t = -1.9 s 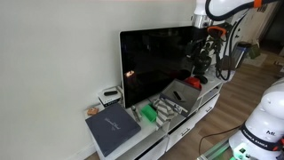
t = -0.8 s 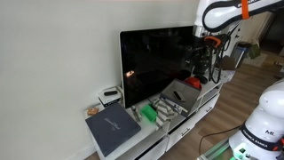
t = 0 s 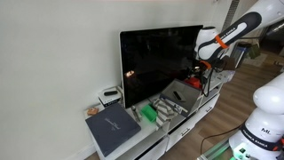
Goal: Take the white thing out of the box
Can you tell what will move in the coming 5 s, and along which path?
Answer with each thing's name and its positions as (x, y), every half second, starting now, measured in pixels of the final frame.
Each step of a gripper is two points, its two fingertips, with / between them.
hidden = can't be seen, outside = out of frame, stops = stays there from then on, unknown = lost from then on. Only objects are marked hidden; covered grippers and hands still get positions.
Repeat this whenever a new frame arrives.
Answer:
gripper: (200, 76)/(189, 79) (197, 83)/(188, 86) (197, 82)/(187, 85) (193, 84)/(184, 87) (186, 91)/(177, 93) (183, 92)/(174, 94) (182, 93)/(174, 96) (183, 94)/(175, 97) (183, 95)/(175, 98) (182, 96)/(176, 98) (180, 95)/(176, 96)

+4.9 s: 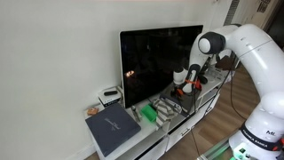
white and black remote-like device: (178, 95) (175, 94) (178, 89) (182, 85) (185, 80) (188, 79) (193, 77) (199, 76) hidden hidden hidden
gripper: (180, 95)/(176, 96) (176, 94)/(172, 95) (175, 94)/(173, 94) (179, 90)/(177, 90) (190, 81)/(187, 82) (195, 78)/(193, 79) (201, 78)/(199, 79) (213, 75)/(211, 76) (210, 82)/(207, 82) (207, 84)/(205, 84) (207, 84)/(205, 85)

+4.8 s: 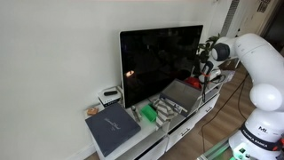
gripper: (207, 84)/(205, 84) (207, 84)/(205, 85) (206, 82)/(204, 83) (206, 81)/(205, 82) (207, 80)/(203, 83) (208, 80)/(201, 84) (212, 79)/(204, 81) (210, 77)/(202, 78) (206, 73)/(199, 74) (204, 74)/(198, 74) (208, 76)/(201, 75)

